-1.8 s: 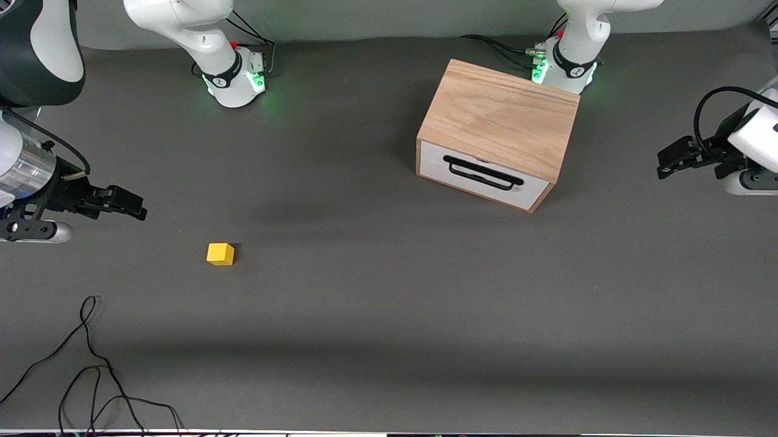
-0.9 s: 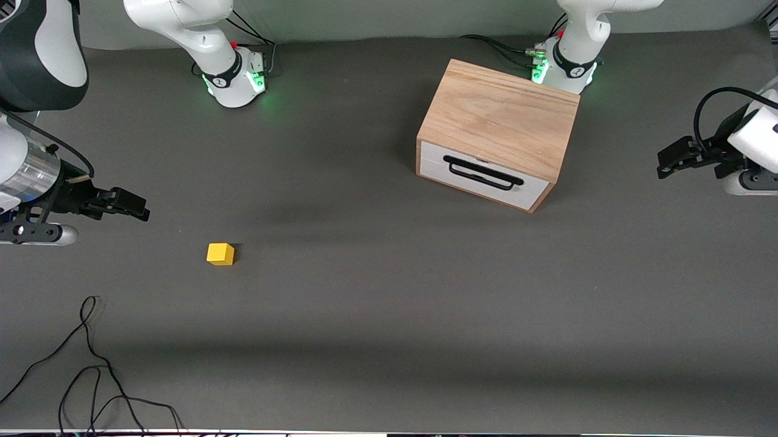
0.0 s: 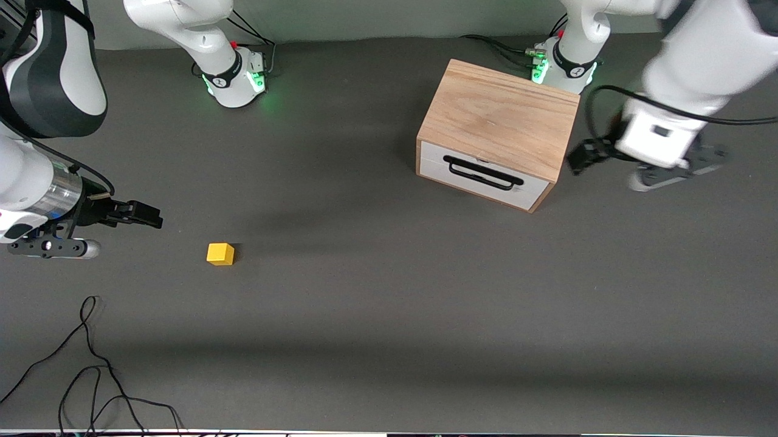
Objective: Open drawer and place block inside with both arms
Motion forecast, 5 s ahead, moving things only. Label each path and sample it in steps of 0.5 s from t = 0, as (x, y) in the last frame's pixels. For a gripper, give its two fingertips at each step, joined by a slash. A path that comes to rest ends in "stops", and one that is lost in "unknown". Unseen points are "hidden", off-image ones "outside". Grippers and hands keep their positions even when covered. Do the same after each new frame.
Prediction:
white-fronted wooden drawer: (490, 151) (490, 151) (490, 151) (490, 151) (490, 151) (490, 151) (490, 151) (490, 151) (490, 151) (487, 158) (482, 169)
robot's left gripper: (578, 171)/(624, 156) (491, 164)/(522, 134) (475, 160)/(496, 124) (474, 172)/(492, 136) (472, 194)/(488, 161) (471, 205)/(485, 173) (470, 209)/(483, 177) (468, 210)/(481, 179) (468, 214)/(480, 182) (465, 224)/(476, 192) (459, 234)/(470, 202)
robot's right gripper: (118, 222)/(159, 224) (125, 222)/(165, 223) (129, 222)/(168, 224) (134, 223)/(173, 224) (135, 223)/(173, 224) (138, 224)/(176, 225) (143, 227)/(180, 228) (152, 234)/(188, 236) (169, 242)/(203, 243) (180, 248)/(213, 248) (183, 247)/(216, 248)

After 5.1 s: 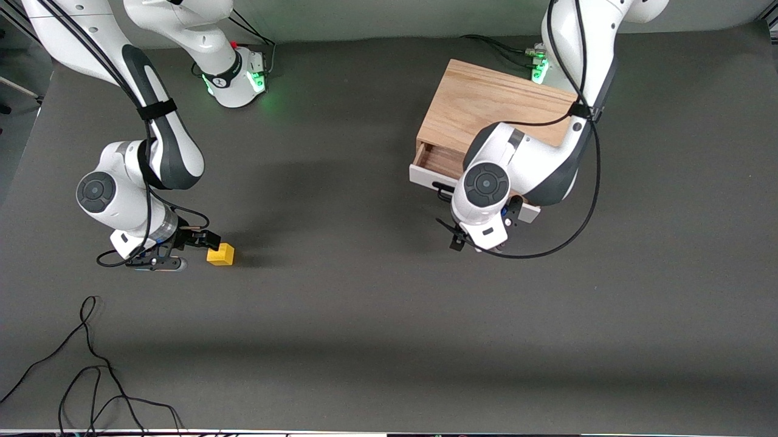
yellow block: (220, 254) (220, 254) (220, 254) (220, 254) (220, 254) (221, 255) (203, 240) (179, 220) (247, 189) (378, 174) (442, 182)
white-fronted wooden drawer: (481, 171) (478, 181) (474, 191) (474, 192) stops
robot's left gripper: (457, 240)/(469, 207) (453, 251)/(464, 219) (448, 261)/(459, 228) (447, 263)/(459, 230) (446, 266)/(457, 233) (440, 285)/(452, 251) (507, 281)/(530, 245) (611, 231)/(651, 207) (664, 199)/(713, 189) (683, 172)/(739, 173) (673, 171)/(728, 171)
robot's right gripper: (184, 247)/(216, 247) (187, 246)/(218, 247) (192, 250)/(223, 251) (202, 252)/(231, 253) (208, 253)/(231, 253) (211, 253)/(229, 254) (206, 249)/(225, 248) (161, 223)/(185, 220) (233, 178)/(260, 177) (371, 168)/(397, 170) (434, 179)/(457, 182)

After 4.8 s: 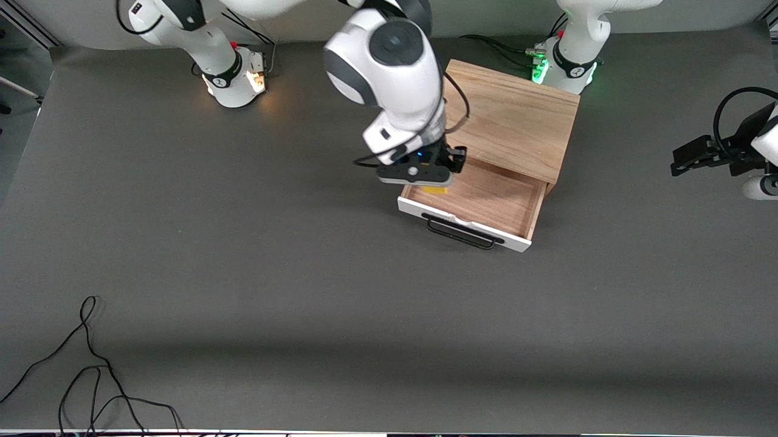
yellow block: (436, 181) (453, 186) stops
robot's right gripper: (422, 175)/(446, 177) (441, 187)/(463, 190) (441, 187)/(461, 191) (443, 181)/(467, 186) (439, 177)/(475, 185) (397, 183)/(439, 192) (270, 223)/(313, 234) (147, 215)/(187, 224) (103, 197)/(141, 204) (86, 194)/(128, 199) (89, 194)/(133, 198)

